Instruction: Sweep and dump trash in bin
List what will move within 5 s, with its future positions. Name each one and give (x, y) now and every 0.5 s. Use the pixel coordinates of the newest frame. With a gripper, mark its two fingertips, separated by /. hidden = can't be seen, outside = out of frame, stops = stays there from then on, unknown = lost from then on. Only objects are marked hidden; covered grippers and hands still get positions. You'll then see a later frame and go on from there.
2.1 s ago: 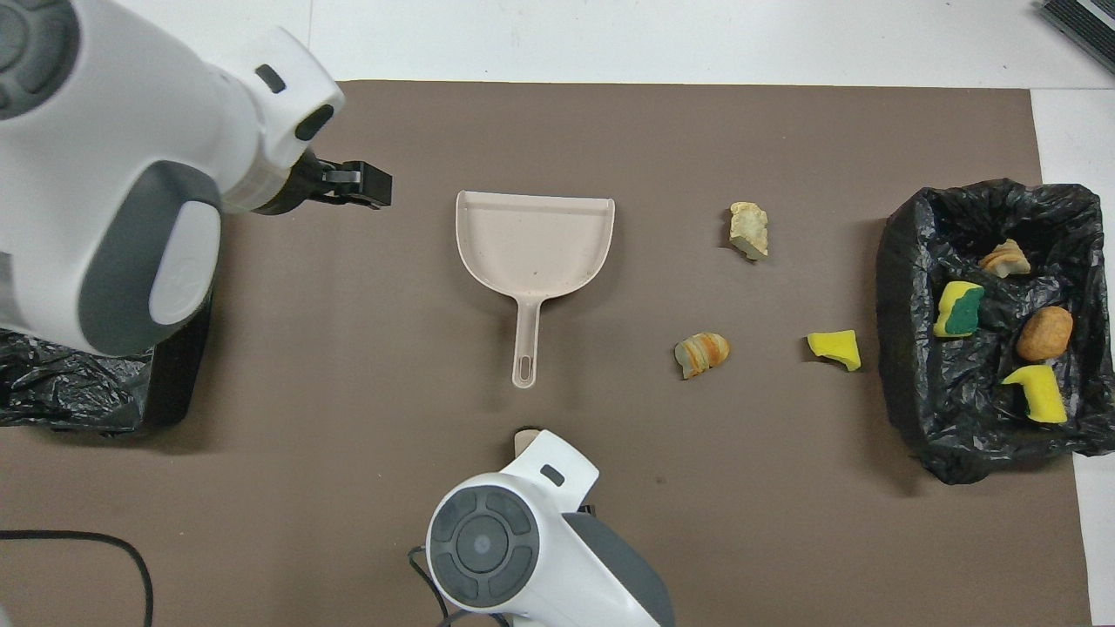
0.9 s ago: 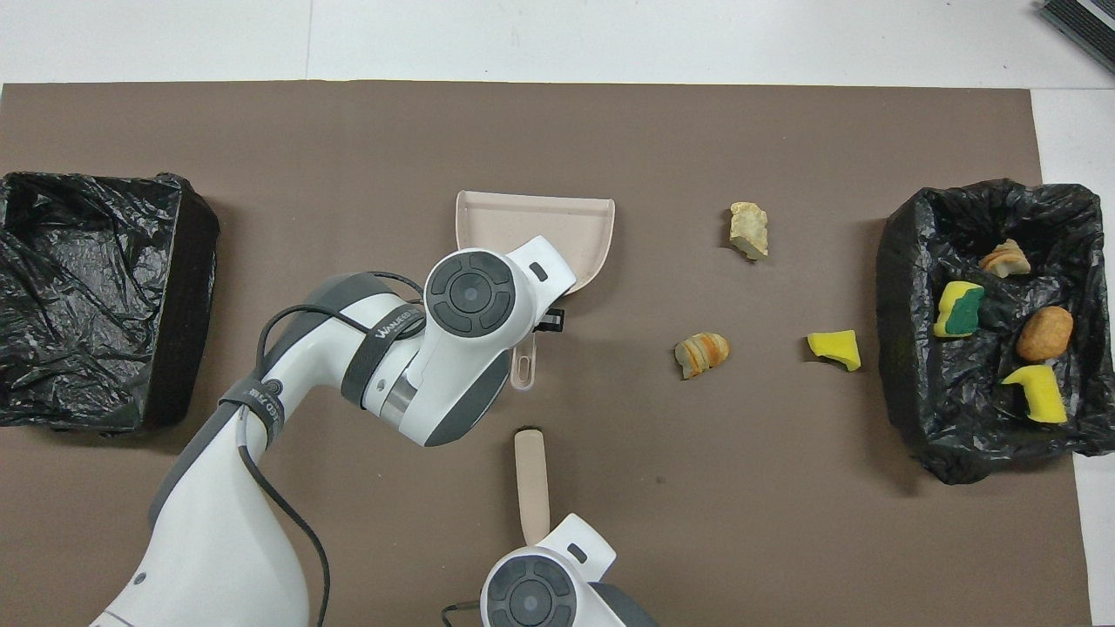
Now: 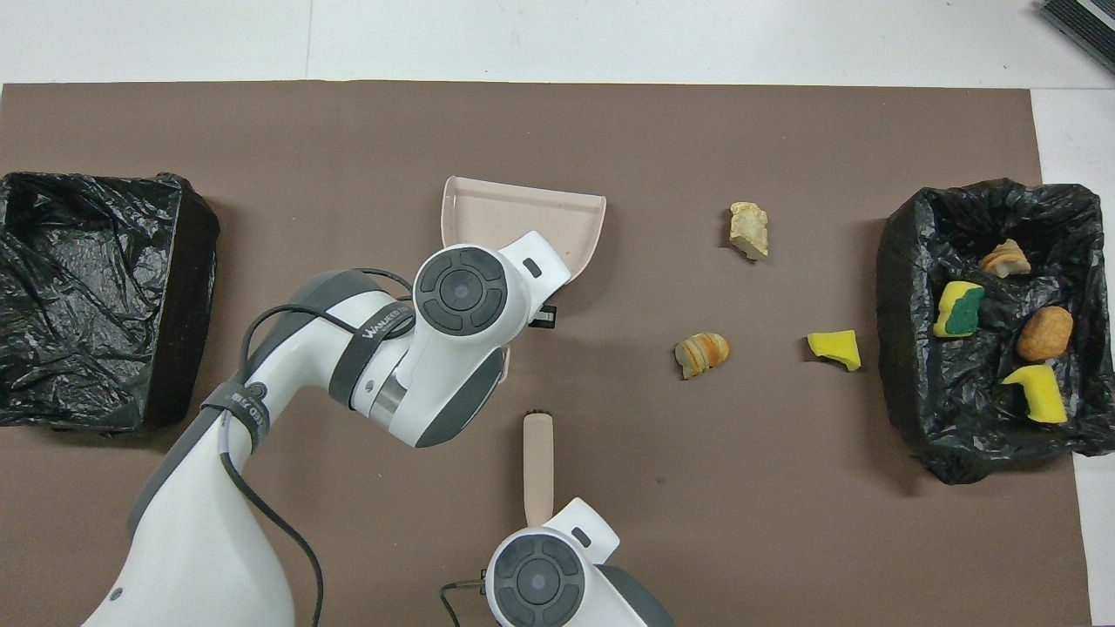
beige dustpan: (517, 260) (475, 253) (467, 282) (501, 335) (525, 373) (531, 385) stops
beige hand brush: (538, 519) (622, 432) (803, 344) (855, 374) (846, 386) (772, 378) (673, 391) (629, 391) (684, 338) (742, 281) (776, 243)
orange striped croissant piece: (702, 354) (702, 354) (702, 354) (702, 354) (702, 354) (702, 354) (624, 389) (572, 413) stops
yellow and green sponge piece: (834, 348) (834, 348) hidden (841, 350) (821, 350) (756, 344) (645, 360) (582, 368) (634, 317) (693, 262) (732, 234)
robot's left gripper: (490, 313)/(468, 309) (434, 304)/(413, 294) (431, 323)/(414, 309) (461, 358)/(446, 341) (483, 418)/(471, 398) (483, 420)/(472, 400) (483, 420)/(472, 401) (483, 420)/(472, 400) (486, 415)/(475, 395) stops
robot's right gripper: (570, 549)/(551, 548) (692, 452)/(673, 451) (823, 399)/(803, 399) (882, 431)/(862, 430) (870, 439)/(850, 439) (795, 422)/(776, 424) (686, 441)/(670, 446) (644, 452)/(629, 458) (720, 397)/(705, 402) (766, 339)/(750, 344) (794, 297)/(778, 301)

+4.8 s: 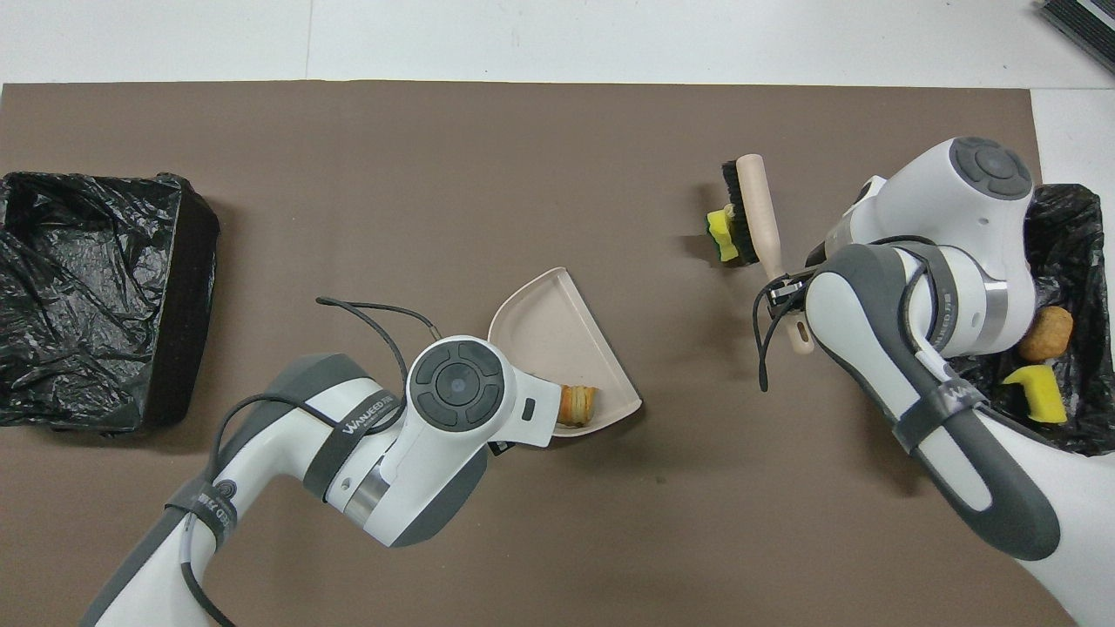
beige dustpan: (535, 378) (535, 378) (535, 378) (534, 376) (531, 375) (528, 373) (524, 371) (477, 347) (320, 316) (119, 285) (34, 306)
beige hand brush: (768, 249) (792, 233) (795, 237) (730, 286) (648, 356) (636, 374) (675, 348) (668, 391) (616, 443) (548, 490) (535, 499)
orange striped croissant piece: (570, 406) (570, 406) (570, 405) (570, 404) (561, 404) (552, 405) (548, 403) (493, 381) (338, 354) (143, 330) hidden
yellow and green sponge piece: (723, 233) (753, 236) (767, 250) (702, 301) (619, 371) (589, 403) (592, 398) (546, 382) (397, 359) (207, 335) (70, 353)
pale bread chunk: hidden (744, 220) (739, 223) (679, 256) (593, 325) (559, 358) (565, 355) (515, 338) (363, 311) (169, 283) (41, 307)
robot's left gripper: (490, 409)/(479, 390) (490, 409)/(479, 390) (491, 411)/(479, 392) (491, 411)/(479, 392) (488, 410)/(476, 391) (487, 410)/(476, 391) (483, 407)/(471, 388) (441, 387)/(431, 367) (287, 342)/(278, 319) (52, 328)/(41, 303) outside
robot's right gripper: (790, 306)/(774, 310) (821, 283)/(804, 288) (838, 278)/(821, 286) (768, 329)/(753, 337) (676, 413)/(662, 421) (647, 442)/(631, 449) (710, 403)/(694, 409) (701, 447)/(683, 451) (639, 511)/(619, 513) (569, 553)/(551, 555) (563, 553)/(531, 556)

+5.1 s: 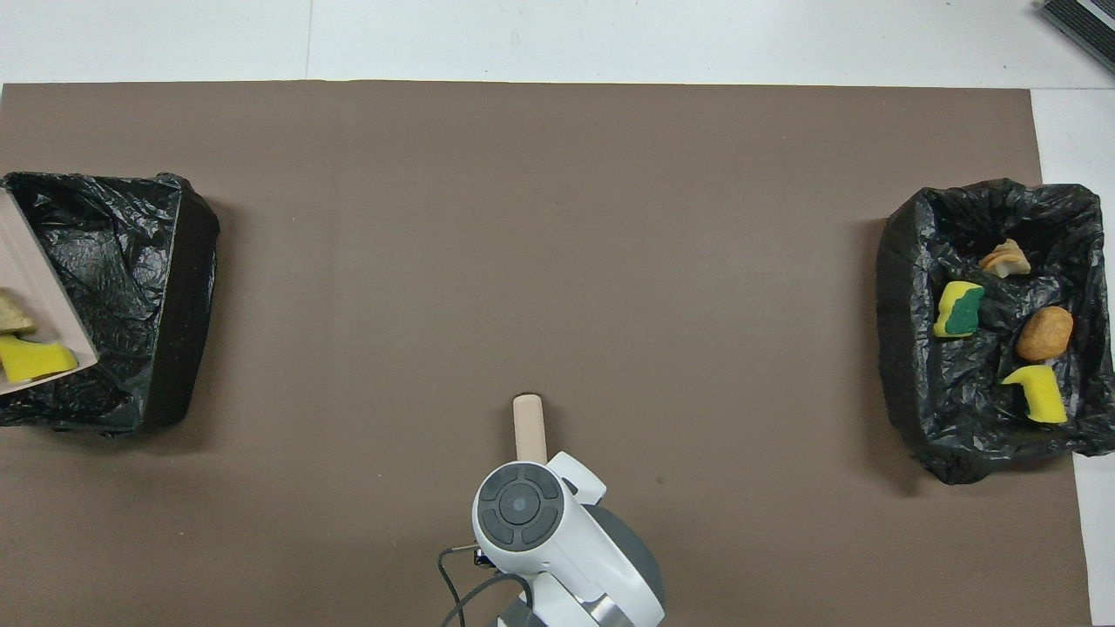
beige dustpan: (14, 313) (5, 343) (6, 379) hidden (38, 331) (200, 271) (391, 223) (486, 219) (533, 221) stops
orange striped croissant piece: hidden hidden (14, 385) (37, 386) hidden hidden hidden hidden (44, 387) (44, 387) hidden
yellow and green sponge piece: (35, 359) (14, 369) (65, 388) (96, 399) stops
pale bread chunk: (9, 315) hidden (45, 348) (72, 362) hidden hidden hidden hidden (80, 366) (80, 366) hidden
robot's left gripper: outside outside outside outside outside (140, 321)/(118, 301) (358, 290)/(334, 281) (518, 284)/(496, 281) (542, 272)/(521, 271) (542, 257)/(481, 257) (409, 231)/(335, 229)
robot's right gripper: (567, 551)/(520, 556) (604, 486)/(531, 486) (749, 369)/(670, 371) (920, 288)/(831, 296) (994, 298)/(904, 294) (1021, 303)/(929, 297) stops

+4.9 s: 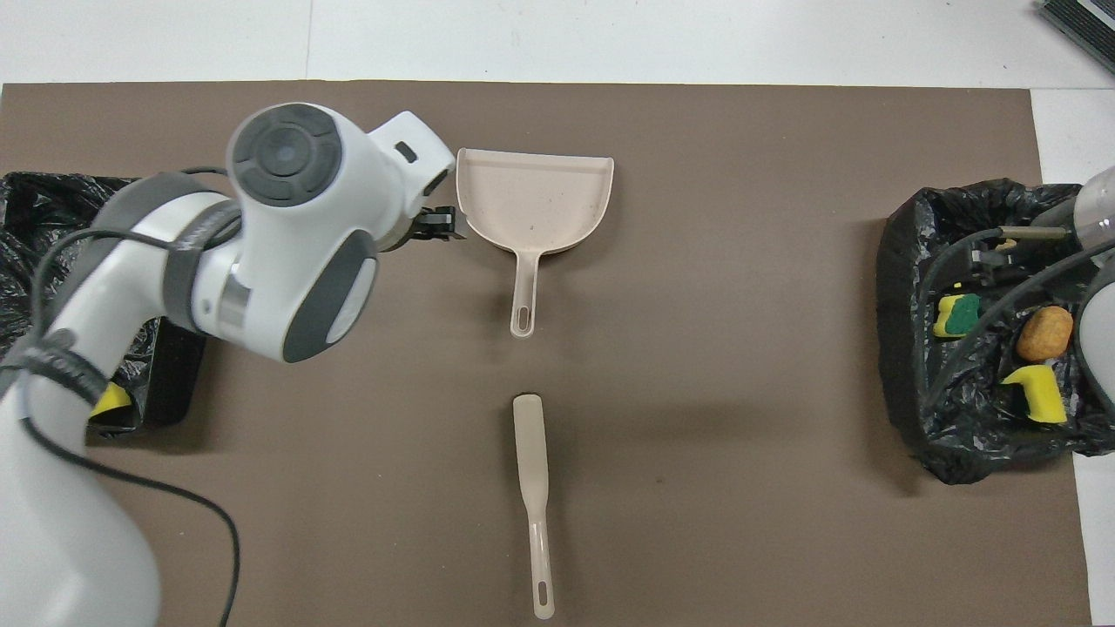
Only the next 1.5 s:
robot's left gripper: (442, 230)/(371, 229) (256, 255)/(167, 246) (121, 298)/(14, 292) (96, 301)/outside

